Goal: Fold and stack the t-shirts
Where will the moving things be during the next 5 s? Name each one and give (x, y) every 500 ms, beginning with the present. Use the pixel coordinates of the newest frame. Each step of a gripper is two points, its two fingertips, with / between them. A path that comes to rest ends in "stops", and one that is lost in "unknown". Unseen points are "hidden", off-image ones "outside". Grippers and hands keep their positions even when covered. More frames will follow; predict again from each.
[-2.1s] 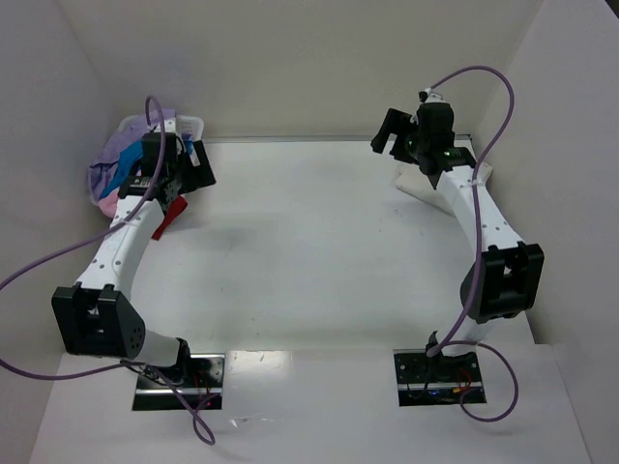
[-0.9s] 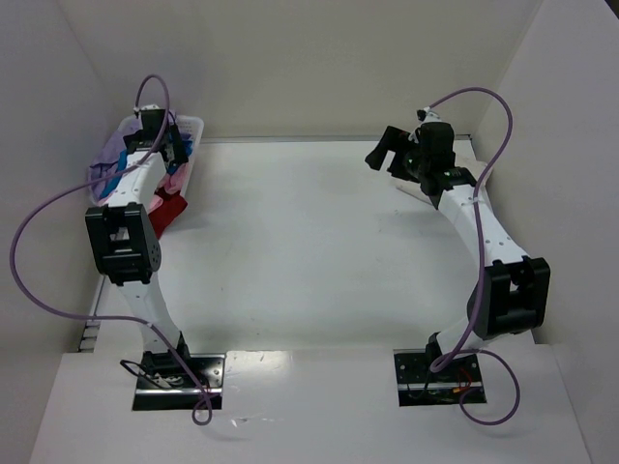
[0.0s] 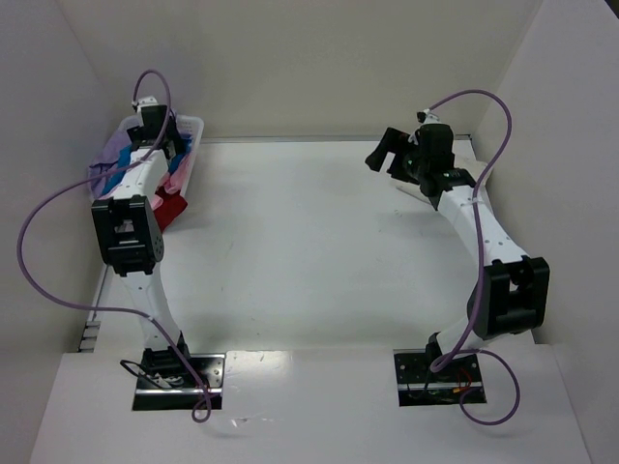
blue t-shirt: (147, 160) (154, 149) (158, 126) (182, 120) (265, 179) (284, 164) (293, 177) (302, 183) (364, 186) (421, 184) (379, 170)
robot's left gripper: (148, 156)/(171, 148) (159, 142)/(160, 142) (148, 124)/(151, 123) (147, 50)/(151, 49) (227, 83)/(230, 84) (281, 127)/(283, 128) (288, 127)/(290, 128) (295, 134)/(297, 135) (275, 137)/(277, 138) (246, 145)/(250, 145) (295, 179)/(312, 190)
robot's right gripper: (367, 160)/(394, 169) (368, 162)/(395, 171) (370, 159)/(398, 168) (370, 156)/(398, 166) (376, 150)/(404, 159) (375, 152)/(402, 153) (318, 175)/(340, 171) (321, 163)/(328, 163) (363, 140)/(363, 140) (415, 118)/(415, 118) (395, 109)/(395, 109)

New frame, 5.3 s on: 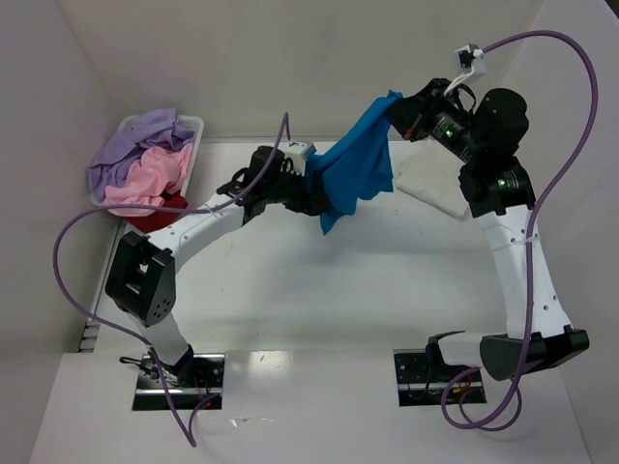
blue t-shirt: (356, 162) (374, 181) (375, 181) (379, 181) (382, 180) (384, 179) (336, 156) (316, 145) (316, 148) (319, 169) (360, 188)
robot's left gripper: (314, 202)/(333, 208) (322, 204)/(345, 210) (323, 215)/(344, 224) (330, 227)/(350, 237) (346, 231)/(369, 237) (355, 225)/(360, 225) (284, 174)/(284, 174) (207, 115)/(207, 115) (210, 107)/(210, 107) (217, 110)/(217, 110) (284, 98)/(284, 98)
robot's right gripper: (380, 104)/(380, 104) (379, 107)/(379, 107) (393, 104)/(393, 104) (392, 109)/(392, 109) (391, 111)/(391, 111) (390, 113)/(390, 113) (408, 108)/(408, 108) (419, 104)/(419, 104) (424, 105)/(424, 105) (414, 120)/(414, 120) (417, 161)/(417, 161)

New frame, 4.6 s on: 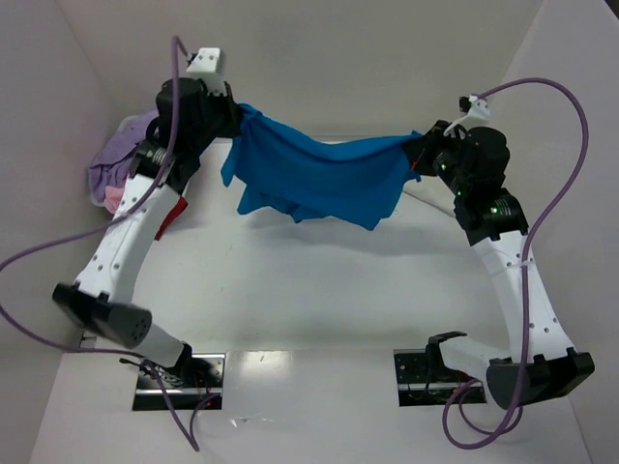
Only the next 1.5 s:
blue t-shirt: (320, 175) (373, 192) (350, 211) (308, 225)
robot's left gripper: (242, 110)/(242, 110) (312, 117)/(312, 117) (250, 160)/(250, 160) (249, 167)/(249, 167)
robot's right gripper: (406, 143)/(406, 143) (434, 154)/(434, 154) (361, 235)/(378, 239) (363, 210)/(387, 216)

